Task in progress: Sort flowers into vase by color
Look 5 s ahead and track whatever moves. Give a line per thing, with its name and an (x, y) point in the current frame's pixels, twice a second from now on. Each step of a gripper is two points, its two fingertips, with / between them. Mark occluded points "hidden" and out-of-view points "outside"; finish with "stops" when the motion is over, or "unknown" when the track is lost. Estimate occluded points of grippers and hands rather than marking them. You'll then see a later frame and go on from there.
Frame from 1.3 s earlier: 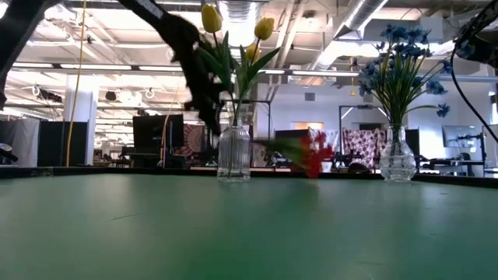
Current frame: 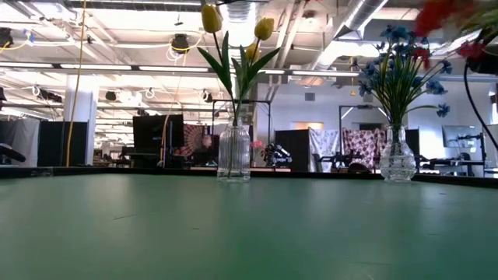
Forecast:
red flower bouquet: (459, 23) (396, 71) (334, 118) (271, 165) (271, 165) (271, 165) (271, 165) (269, 165) (271, 164) (261, 96) (249, 20)
robot's left gripper: (231, 3)/(231, 3) (228, 8)/(228, 8) (227, 9)/(227, 9) (230, 6)/(230, 6) (212, 57)/(214, 56) (220, 131)/(223, 128) (231, 175)/(233, 174) (232, 175)/(234, 177) (230, 175)/(230, 175) (232, 133)/(232, 133) (235, 48)/(235, 48)

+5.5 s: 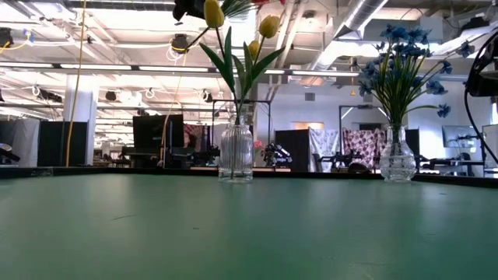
robot's left gripper: (218, 22)/(218, 22) (219, 18)/(219, 18) outside outside outside outside outside outside outside outside outside
robot's right gripper: outside outside (447, 60)/(440, 86) (423, 68)/(423, 90) (412, 66)/(415, 84) (412, 63)/(415, 83) (415, 64)/(417, 85) (416, 66)/(418, 85) (418, 60)/(418, 80) outside/(407, 9) outside

